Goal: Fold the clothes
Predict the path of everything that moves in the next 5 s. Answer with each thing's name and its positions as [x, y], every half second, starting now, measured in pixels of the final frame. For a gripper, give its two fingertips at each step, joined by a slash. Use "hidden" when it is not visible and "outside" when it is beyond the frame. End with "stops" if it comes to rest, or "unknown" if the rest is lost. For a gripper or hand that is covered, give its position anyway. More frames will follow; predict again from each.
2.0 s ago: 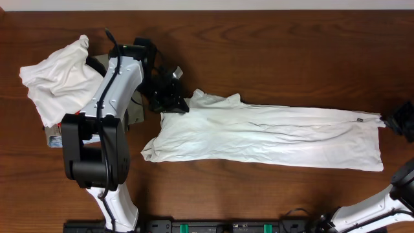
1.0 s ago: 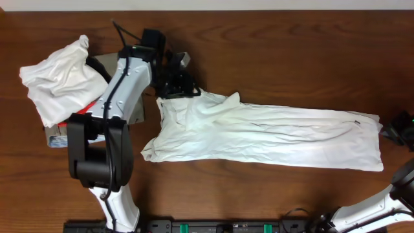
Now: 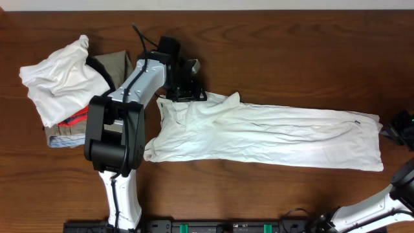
robot's left gripper: [195, 99]/[206, 99] [194, 99]/[205, 99] [200, 102]/[201, 102] [195, 102]/[196, 102] [189, 125]/[191, 125] [184, 126]/[197, 125] [193, 118]/[205, 118] stops
robot's right gripper: [384, 132]/[386, 134] [384, 132]/[386, 134] [384, 132]/[386, 134] [384, 132]/[386, 134] [384, 132]/[386, 134] [384, 132]/[386, 134] [377, 124]/[382, 131] [365, 123]/[372, 131] [375, 125]/[381, 132] [369, 130]/[369, 131] [380, 122]/[381, 123]

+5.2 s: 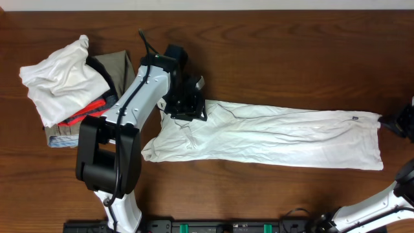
robot's left gripper: [194, 119]/[206, 119] [194, 119]/[206, 119] [194, 119]/[206, 119] [194, 119]/[207, 119] [194, 119]/[207, 119] [194, 118]/[207, 119] [194, 118]/[207, 119] [194, 118]/[207, 119] [201, 113]/[213, 114] [207, 121]/[219, 122] [202, 128]/[214, 128]
robot's right gripper: [382, 120]/[383, 122] [381, 119]/[385, 124] [384, 122]/[389, 127] [379, 115]/[385, 120] [375, 122]/[375, 122] [389, 115]/[389, 115] [399, 122]/[400, 122] [401, 138]/[403, 140] [373, 121]/[375, 123] [343, 133]/[345, 135] [346, 131]/[350, 134]

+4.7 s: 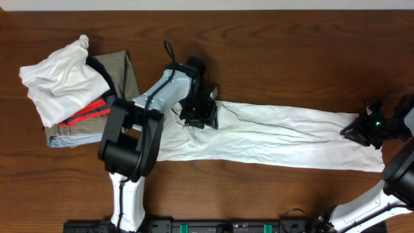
white shirt: [261, 135] [261, 135] [261, 135] [261, 135] [261, 135] [260, 135] [259, 135] [275, 132] [276, 130] [259, 131] [252, 131]
robot's left gripper: [205, 127]/[217, 128] [198, 126]/[210, 125] [197, 126]/[209, 125] [197, 126]/[209, 125] [197, 126]/[209, 125] [197, 126]/[209, 125] [197, 126]/[208, 125] [193, 114]/[204, 113] [193, 110]/[204, 110] stops
robot's right gripper: [343, 133]/[346, 136] [346, 129]/[351, 134] [360, 128]/[366, 135] [372, 133]/[382, 145] [375, 131]/[390, 146] [368, 135]/[382, 151] [368, 142]/[368, 142] [393, 123]/[393, 123] [368, 108]/[368, 108] [311, 104]/[311, 104] [279, 116]/[285, 116]

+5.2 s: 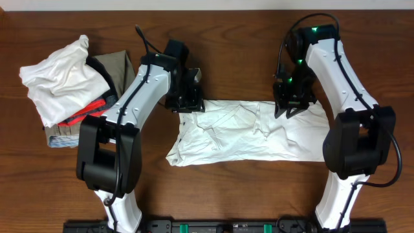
robot's left gripper: [193, 110]/[204, 110] [193, 110]/[204, 110] [181, 110]/[200, 110] [175, 114]/[194, 113] [180, 127]/[199, 123] [169, 116]/[194, 111] [188, 111]/[212, 105] [191, 114]/[214, 107] [204, 115]/[210, 113] [201, 130]/[201, 130] [196, 143]/[197, 143]
robot's right gripper: [276, 117]/[286, 117] [284, 119]/[293, 119] [298, 117]/[309, 118] [297, 130]/[306, 130] [295, 129]/[304, 130] stops

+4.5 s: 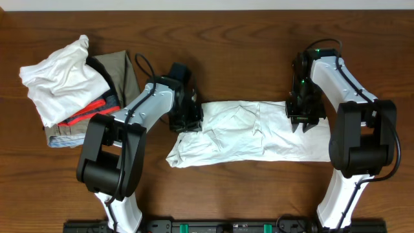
white shirt: [252, 132] [251, 136] [250, 140] [250, 140] [250, 140] [250, 140] [250, 139] [236, 133] [218, 124] [208, 119] [217, 121]
robot's left gripper: [201, 130]/[201, 130] [196, 143]/[197, 143] [187, 151]/[204, 145] [177, 146]/[196, 141] [175, 145]/[197, 140] [181, 146]/[203, 141] [194, 138]/[197, 138] [175, 124]/[176, 124] [165, 109]/[165, 108] [160, 95]/[161, 95] [197, 91]/[198, 91]
robot's right gripper: [294, 131]/[302, 132] [294, 131]/[302, 131] [294, 131]/[302, 131] [294, 131]/[302, 131] [294, 131]/[302, 132] [294, 132]/[303, 132] [294, 132]/[303, 132] [293, 129]/[301, 130] [297, 118]/[304, 119] [320, 121]/[327, 123] [319, 121]/[326, 123]

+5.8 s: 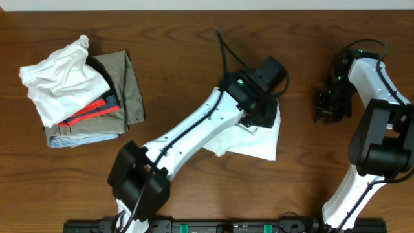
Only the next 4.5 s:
white shirt: [239, 126] [239, 126] [239, 126] [239, 126] [240, 125] [240, 125] [242, 124] [247, 121] stops
robot's left gripper: [258, 118]/[272, 120] [225, 113]/[235, 115] [211, 120]/[223, 121] [222, 128]/[234, 130] [225, 130]/[237, 132] [223, 134]/[235, 136] [235, 135]/[236, 135] [266, 139]/[267, 140] [247, 125]/[254, 129] [226, 102]/[236, 106]
robot's right gripper: [315, 121]/[322, 123] [300, 116]/[307, 118] [265, 110]/[272, 109] [260, 118]/[269, 117] [261, 113]/[269, 110] [254, 115]/[263, 112] [264, 105]/[266, 105] [266, 97]/[272, 97] [269, 106]/[278, 106] [262, 120]/[271, 119]

